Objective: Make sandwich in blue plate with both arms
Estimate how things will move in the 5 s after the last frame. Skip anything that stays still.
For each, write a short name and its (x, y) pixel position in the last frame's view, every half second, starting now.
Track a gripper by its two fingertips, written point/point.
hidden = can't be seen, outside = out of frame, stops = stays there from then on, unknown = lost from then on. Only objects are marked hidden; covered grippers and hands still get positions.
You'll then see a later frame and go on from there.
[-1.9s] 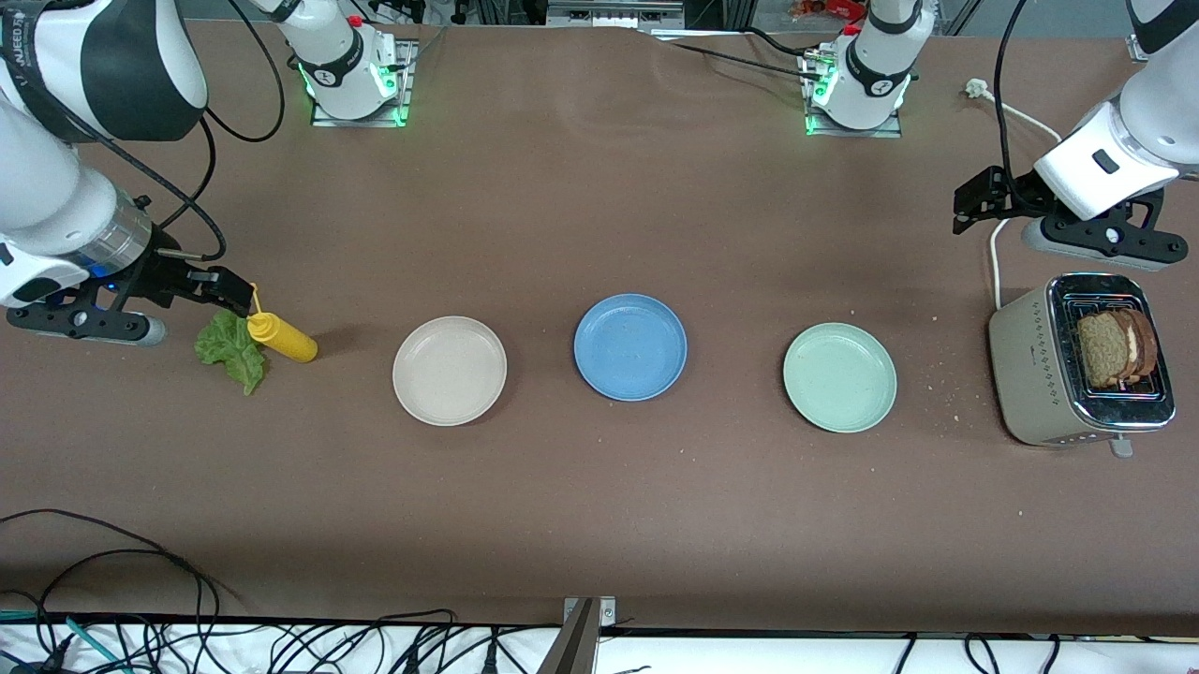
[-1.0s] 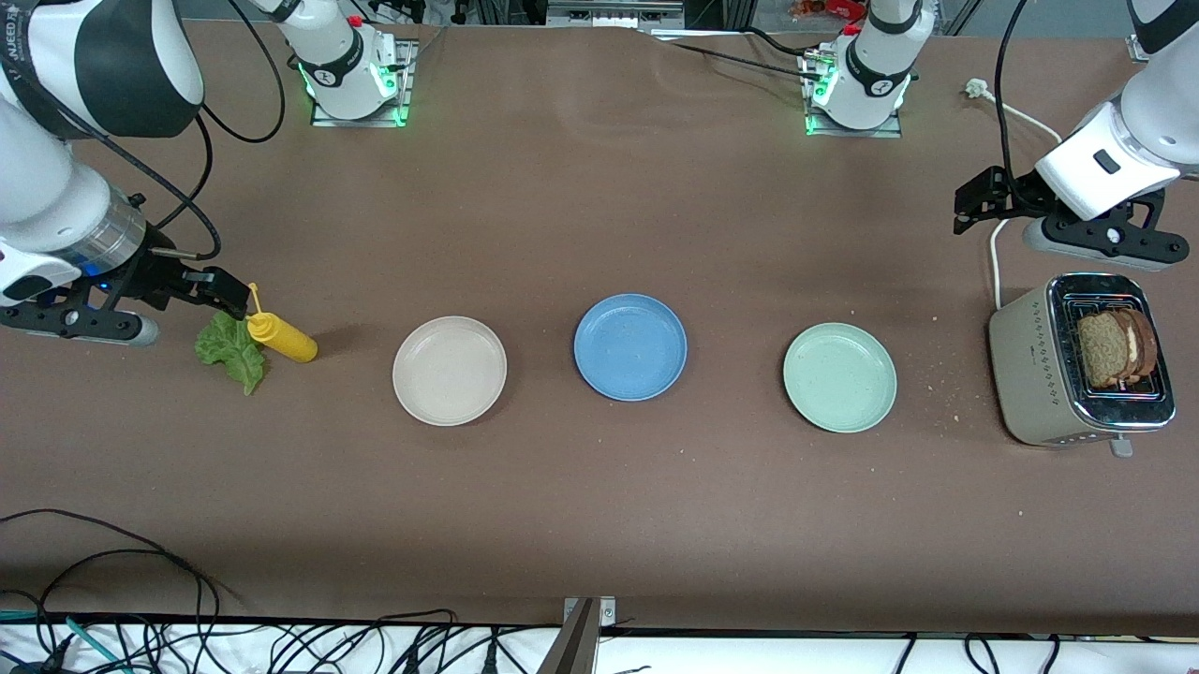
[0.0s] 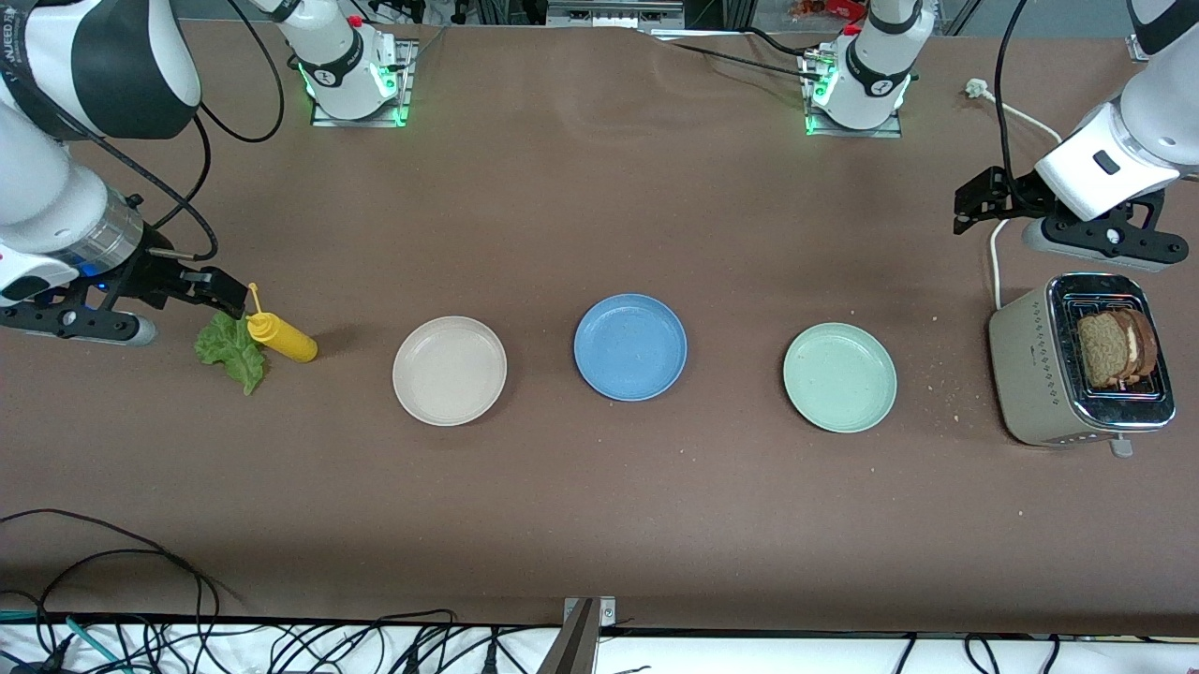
robot's left gripper: (959, 227)/(1032, 241) (960, 227)/(1034, 242) (961, 228)/(1035, 243) (961, 228)/(1035, 243) (962, 228)/(1036, 243) (962, 228)/(1036, 243) (963, 228)/(1037, 243) (971, 235)/(1045, 247) (1040, 275)/(1111, 277) (1085, 322)/(1151, 327) (1076, 341)/(1137, 346)
robot's right gripper: (166, 302)/(237, 312) (168, 301)/(239, 311) (169, 301)/(239, 311) (169, 301)/(239, 311) (168, 302)/(239, 312) (169, 302)/(240, 312) (171, 302)/(241, 311) (172, 302)/(242, 311) (175, 299)/(245, 309) (180, 303)/(249, 312) (192, 307)/(260, 315)

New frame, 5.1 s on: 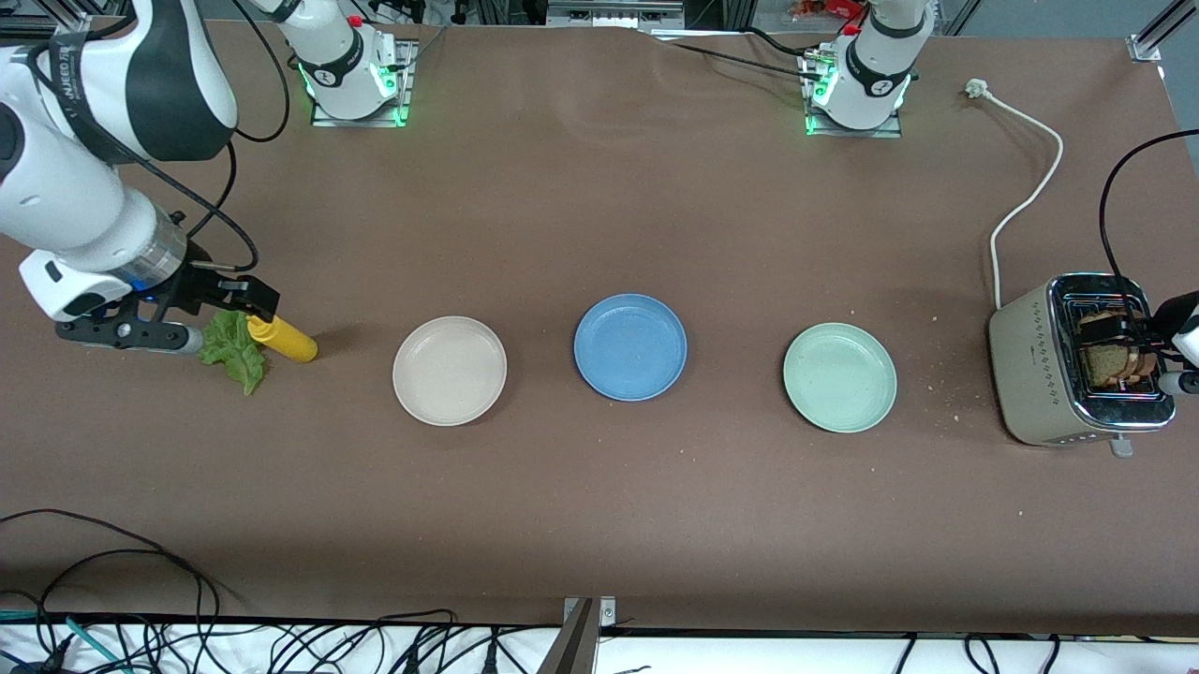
brown bread slice: (1105, 348) (1105, 348) (1105, 348) (1099, 344) (1084, 334) (946, 315) (753, 305) (653, 327) (626, 344) (634, 348) (635, 348)
robot's left gripper: (1078, 342)/(1139, 347) (1080, 343)/(1139, 346) (1084, 342)/(1116, 345) (1105, 344)/(1114, 345) (1118, 326)/(1125, 327) (983, 295)/(989, 298) (768, 288)/(772, 292) (667, 328)/(670, 330) (642, 339)/(645, 342) (657, 342)/(680, 361) (695, 350)/(729, 378)
robot's right gripper: (199, 308)/(267, 315) (214, 312)/(282, 318) (215, 312)/(282, 318) (216, 313)/(284, 317) (216, 314)/(284, 317) (217, 314)/(285, 317) (208, 315)/(276, 315) (141, 331)/(209, 321) (141, 345)/(199, 331) (172, 342)/(223, 326) (195, 340)/(242, 324)

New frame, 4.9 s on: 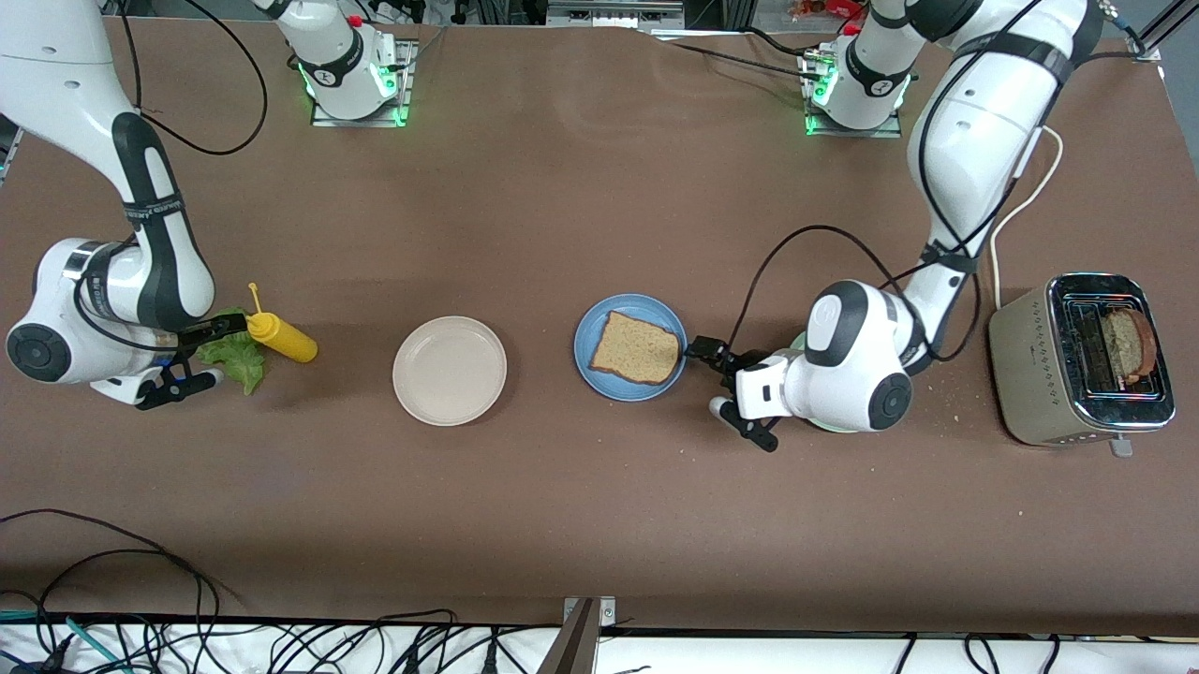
green lettuce leaf: (232, 350) (232, 350) (229, 350) (217, 354) (190, 363) (193, 371) (301, 364) (450, 363) (578, 362) (623, 356) (631, 352)
robot's left gripper: (687, 350)/(720, 378) (766, 330)/(818, 359) (876, 269)/(949, 292) (945, 223)/(1023, 237) (927, 213)/(1000, 226) stops
robot's right gripper: (193, 340)/(240, 325) (202, 349)/(248, 333) (213, 346)/(237, 338) (220, 345)/(226, 344) (188, 356)/(191, 355) (170, 366)/(174, 365) (260, 363)/(264, 362) (452, 353)/(455, 352) (590, 362)/(594, 362) (623, 350)/(626, 351) (634, 336)/(637, 337)

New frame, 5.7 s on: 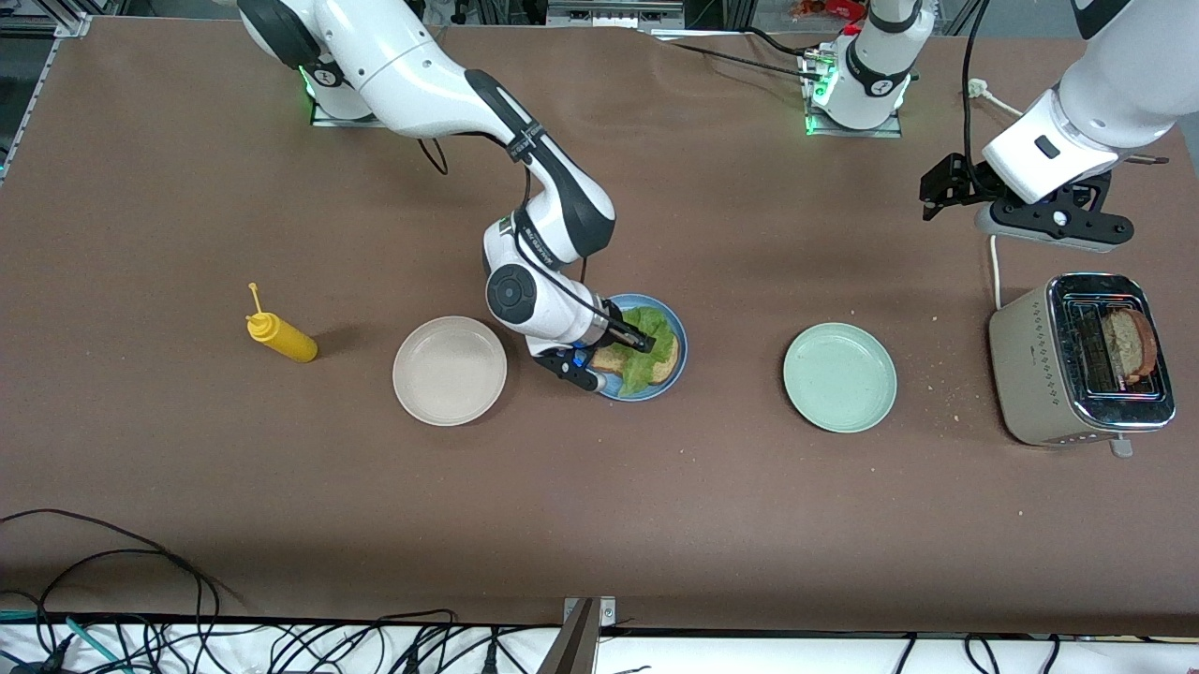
robot's right gripper: (621, 328)/(647, 341) (544, 317)/(591, 337) (378, 324)/(434, 325) (255, 340)/(305, 317) (163, 329)/(188, 283) (164, 327)/(167, 269) (217, 339)/(213, 283) (241, 349)/(241, 296) (261, 353)/(262, 302) (290, 363)/(291, 315) (292, 356)/(292, 337)

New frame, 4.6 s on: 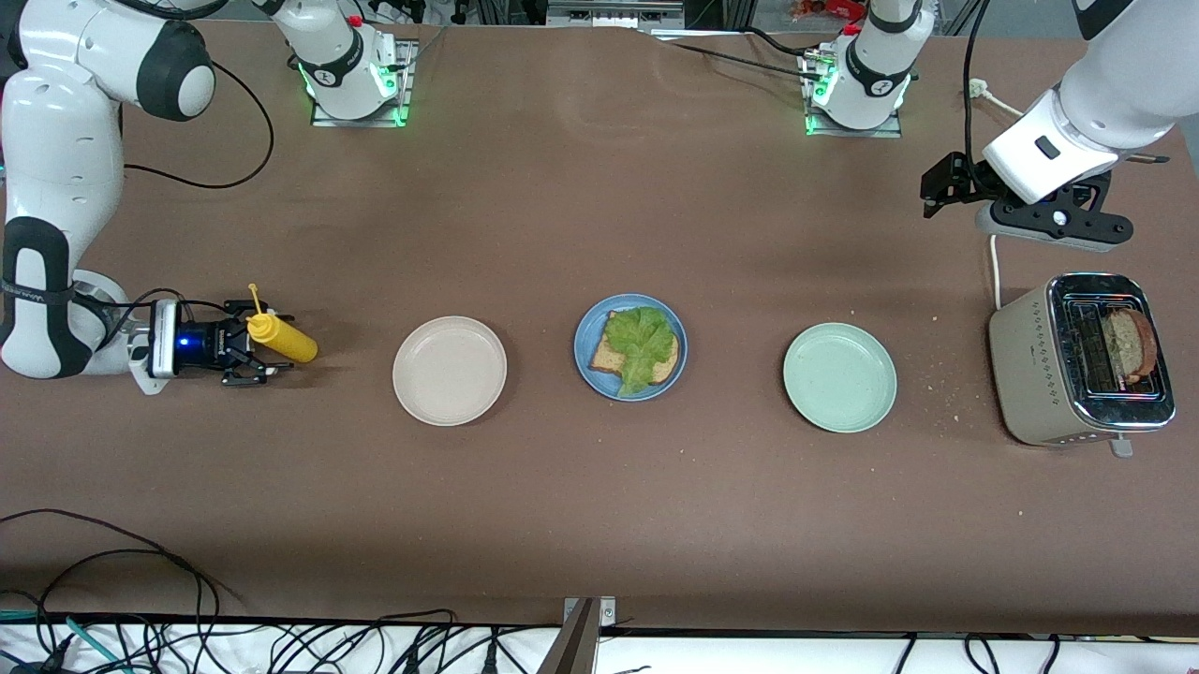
yellow mustard bottle: (281, 335) (266, 354) (351, 362) (450, 369) (549, 376) (573, 337) (580, 315) (576, 313) (553, 308) (473, 305) (350, 327)
robot's left gripper: (929, 211)/(1002, 224) (929, 211)/(1002, 224) (929, 211)/(1002, 224) (930, 211)/(1002, 223) (930, 210)/(1002, 223) (930, 210)/(1002, 223) (931, 210)/(1003, 223) (933, 211)/(1006, 223) (1018, 239)/(1089, 240) (1103, 300)/(1175, 298) (1132, 331)/outside
robot's right gripper: (292, 362)/(293, 317) (288, 360)/(288, 341) (288, 392)/(288, 384) (409, 427)/(411, 422) (537, 389)/(540, 385) (575, 351)/(577, 347) (582, 328)/(583, 325) (577, 326)/(577, 324) (563, 328)/(563, 325) (484, 317)/(485, 313) (342, 333)/(344, 329)

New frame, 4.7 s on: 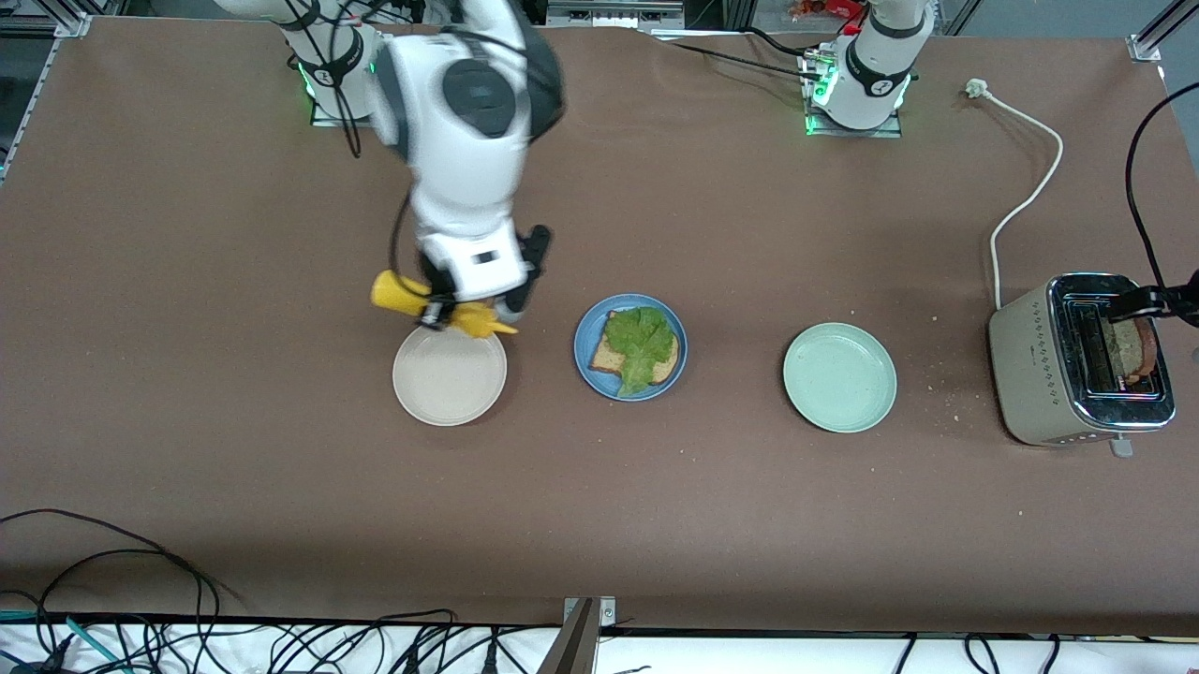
brown bread slice: (1128, 346) (1128, 346) (1128, 346) (1139, 335) (1110, 298) (965, 269) (785, 277) (670, 303) (633, 324) (629, 332) (628, 337)
yellow mustard bottle: (438, 305) (313, 335) (240, 334) (250, 337) (277, 343) (296, 346) stops
robot's left gripper: (1115, 316)/(1189, 315) (1123, 333)/(1182, 333) (1128, 336)/(1147, 336) (1151, 330)/(1159, 330) (1154, 280)/(1160, 281) (1000, 253)/(1005, 255) (797, 266)/(800, 268) (691, 303)/(693, 304) (659, 320)/(661, 322) (656, 324)/(661, 332) (686, 327)/(705, 356)
robot's right gripper: (438, 322)/(440, 318) (306, 340)/(308, 335) (240, 336)/(241, 331) (274, 342)/(274, 337) (292, 343)/(292, 338) (315, 346)/(315, 342) (312, 348)/(313, 342) (308, 364)/(308, 327) (264, 368)/(266, 317) (208, 360)/(205, 305) (201, 338)/(194, 281)

